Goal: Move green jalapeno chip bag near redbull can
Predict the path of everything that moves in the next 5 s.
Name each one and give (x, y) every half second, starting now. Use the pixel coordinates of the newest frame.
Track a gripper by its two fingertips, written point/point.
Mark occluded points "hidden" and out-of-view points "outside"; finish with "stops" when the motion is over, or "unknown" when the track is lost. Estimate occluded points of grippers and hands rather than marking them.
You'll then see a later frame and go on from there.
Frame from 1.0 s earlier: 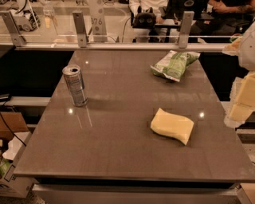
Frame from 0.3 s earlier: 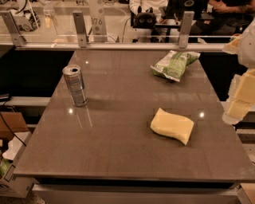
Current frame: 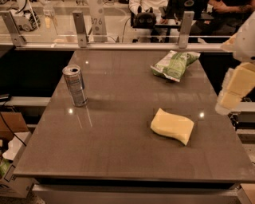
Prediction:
green jalapeno chip bag: (175, 66) (175, 66) (175, 66) (175, 66) (175, 66) (175, 66) (175, 66) (175, 66) (170, 66) (164, 66) (157, 66)
robot gripper with yellow fingers: (221, 111)/(222, 47) (211, 95)/(219, 46) (200, 83)/(216, 46) (190, 77)/(210, 48) (179, 72)/(203, 51) (170, 73)/(200, 56) (163, 74)/(201, 60) (159, 75)/(193, 65) (161, 75)/(183, 69) (159, 74)/(174, 71) (157, 74)/(165, 72)

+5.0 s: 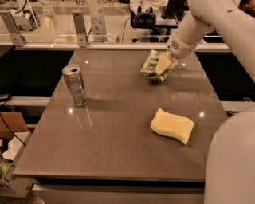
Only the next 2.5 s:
green jalapeno chip bag: (157, 66) (144, 72) (131, 78) (121, 83) (114, 88) (113, 89)
robot gripper with yellow fingers: (157, 74)/(165, 72) (145, 81)/(153, 78) (134, 88)/(141, 83) (124, 94)/(131, 88) (118, 98)/(125, 92) (115, 99)/(127, 86)

